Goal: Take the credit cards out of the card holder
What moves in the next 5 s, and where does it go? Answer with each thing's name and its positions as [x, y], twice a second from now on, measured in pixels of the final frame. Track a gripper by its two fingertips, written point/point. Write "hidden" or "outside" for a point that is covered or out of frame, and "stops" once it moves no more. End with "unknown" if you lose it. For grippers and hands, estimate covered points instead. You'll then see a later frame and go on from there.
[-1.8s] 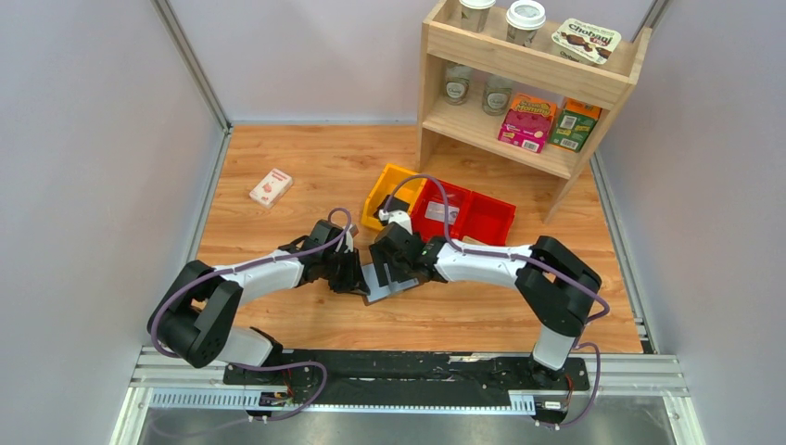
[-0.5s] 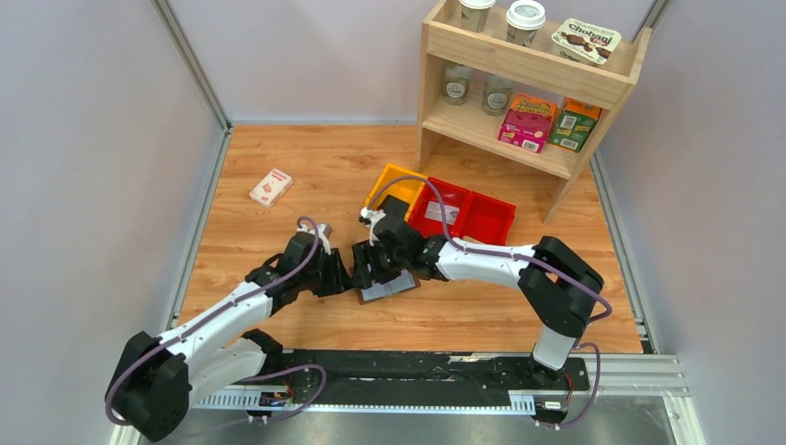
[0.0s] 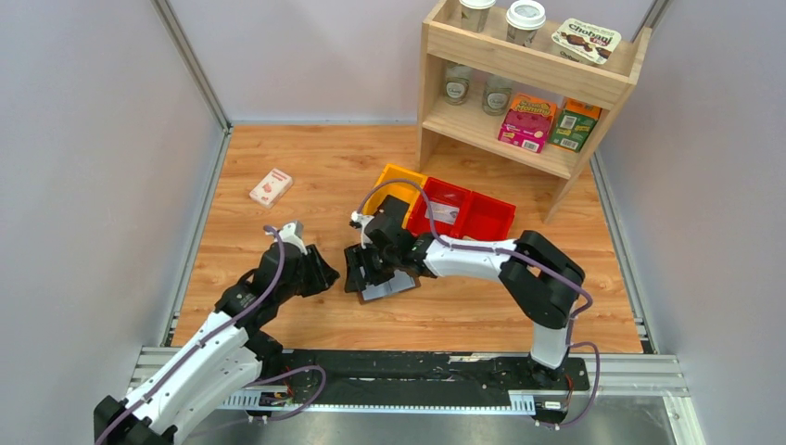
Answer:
robot's left gripper: [328, 277]/[339, 273] [330, 271]/[341, 268] [360, 273]/[367, 271] [362, 285]/[366, 284] [363, 286]/[367, 285] [360, 288]/[364, 287] [340, 275]/[348, 273] [331, 275]/[341, 271] [337, 278]/[352, 273] [352, 279]/[361, 277] [359, 289]/[365, 287]
robot's right gripper: [346, 290]/[363, 283] [353, 279]/[373, 270] [391, 274]/[412, 269] [389, 280]/[409, 274] [387, 280]/[402, 276] [365, 284]/[381, 279] [352, 290]/[368, 286] [353, 278]/[376, 270] [379, 270]/[407, 266] [379, 278]/[405, 274] [378, 278]/[401, 274]

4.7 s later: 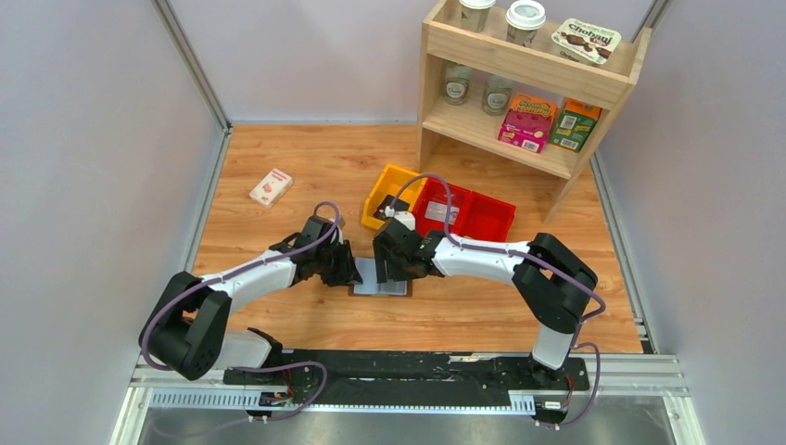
robot's left gripper: [356, 283]/[363, 281] [362, 288]/[368, 286] [364, 290]/[369, 288] [348, 290]/[361, 284] [333, 288]/[347, 279] [362, 270]/[369, 266] [369, 274]/[376, 269] [370, 279]/[376, 275] stops
robot's right gripper: [380, 278]/[403, 275] [374, 278]/[399, 273] [369, 280]/[398, 274] [362, 279]/[392, 272] [361, 279]/[390, 272] [389, 270]/[400, 268] [391, 272]/[399, 271] [390, 275]/[398, 274] stops

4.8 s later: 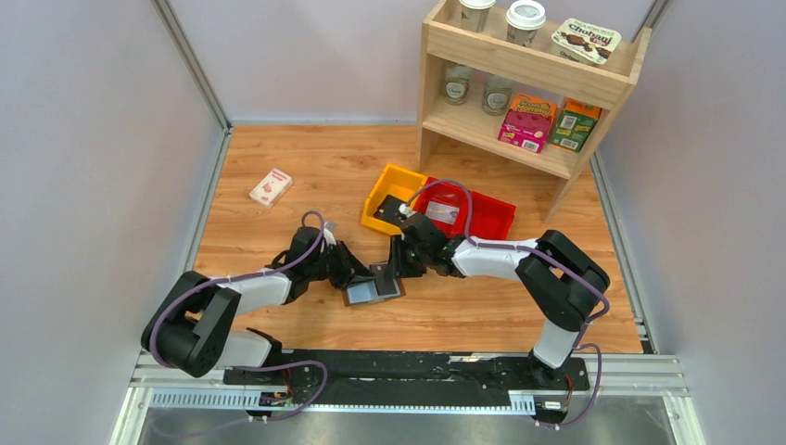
brown card holder: [372, 284] [373, 284] [373, 284] [372, 284] [367, 285] [363, 287] [357, 287] stops
black credit card: [384, 280] [387, 279] [387, 279] [385, 280] [380, 282] [376, 284] [371, 286] [367, 286] stops
robot's left gripper: [374, 277]/[376, 275] [377, 275]/[380, 272] [376, 277]/[379, 274] [377, 276]/[380, 273] [369, 277]/[373, 274] [364, 283]/[370, 279] [358, 285]/[369, 277] [351, 286]/[366, 276] [352, 287]/[361, 280] [356, 281]/[360, 278] [364, 277]/[367, 274]
robot's right gripper: [385, 276]/[393, 275] [386, 274]/[394, 274] [386, 274]/[393, 274] [384, 274]/[392, 274] [379, 278]/[386, 278] [378, 278]/[385, 278] [375, 282]/[382, 282] stops

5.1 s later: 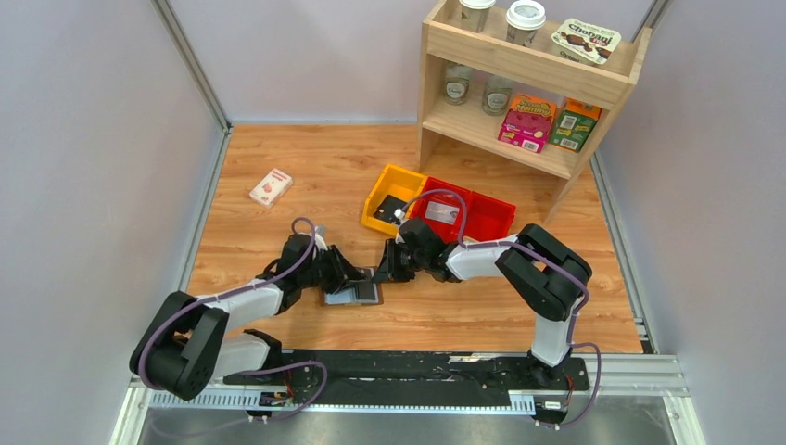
brown card holder: [352, 286] [352, 289] [352, 291] [352, 291] [351, 293] [351, 293] [370, 288] stops
black credit card: [365, 284] [362, 286] [359, 288] [353, 287] [344, 290] [331, 294] [325, 269] [326, 231] [332, 208] [339, 201] [391, 199]
robot's left gripper: [364, 281]/[368, 277] [362, 281]/[365, 279] [355, 287]/[357, 285] [352, 284]/[354, 283] [345, 288]/[345, 288] [328, 293]/[328, 293] [322, 270]/[322, 270] [322, 229]/[322, 229] [329, 207]/[329, 207] [330, 204]/[330, 204] [309, 228]/[327, 216]
robot's right gripper: [373, 281]/[376, 281] [374, 281]/[376, 281] [374, 282]/[376, 282] [374, 282]/[376, 282] [374, 282]/[376, 282] [375, 280]/[377, 280] [385, 276]/[396, 276] [368, 244]/[389, 244] [344, 222]/[354, 224] [340, 210]/[340, 210] [391, 204]/[391, 204]

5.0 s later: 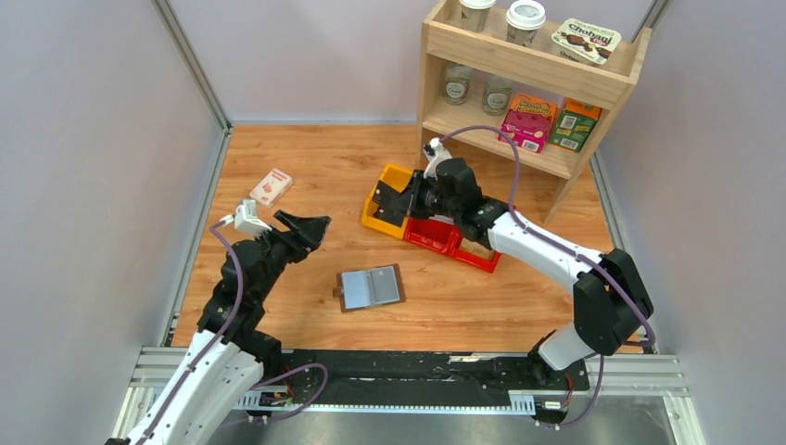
robot's left gripper: [312, 228]/[328, 216] [287, 242]/[317, 239] [295, 248]/[324, 248] [312, 255]/[338, 256] [335, 274]/[352, 271] [341, 292]/[351, 291] [349, 292]/[354, 291] [352, 294]/[357, 292] [353, 295]/[357, 294] [354, 295]/[358, 294] [326, 293]/[343, 289]
robot's right gripper: [388, 205]/[388, 205] [400, 206]/[400, 206] [391, 206]/[395, 206] [403, 189]/[419, 187] [389, 257]/[408, 251] [384, 286]/[403, 281] [386, 289]/[401, 285] [376, 289]/[398, 284] [371, 285]/[387, 280] [376, 280]/[383, 279] [394, 282]/[402, 281]

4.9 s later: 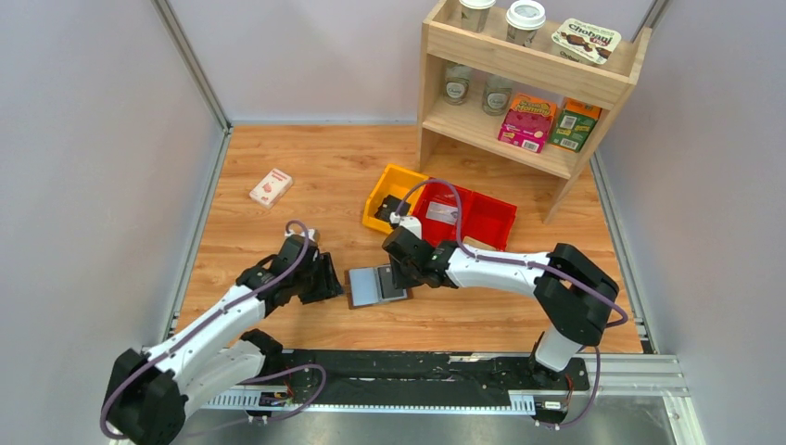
brown card holder: [378, 286] [378, 285] [378, 285] [374, 286] [374, 286] [375, 288] [375, 288] [376, 285] [374, 282] [367, 286] [362, 290]
dark grey credit card: [392, 283] [392, 283] [392, 283] [388, 285] [388, 284] [388, 284] [388, 284] [389, 280] [387, 279] [379, 283] [375, 286]
robot's left gripper: [328, 295]/[344, 291] [353, 276]/[367, 271] [368, 280]/[378, 275] [373, 284]/[382, 279] [377, 283]/[382, 280] [378, 283]/[380, 281] [378, 284]/[381, 282] [379, 280]/[381, 278] [380, 273]/[380, 272] [374, 277]/[374, 277] [361, 284]/[361, 284]
robot's right gripper: [394, 282]/[401, 280] [398, 277]/[407, 275] [397, 272]/[403, 271] [395, 279]/[400, 279] [394, 279]/[399, 279] [393, 279]/[397, 279] [392, 279]/[396, 279] [392, 275]/[395, 276] [390, 275]/[393, 275] [389, 277]/[392, 277] [383, 280]/[385, 281]

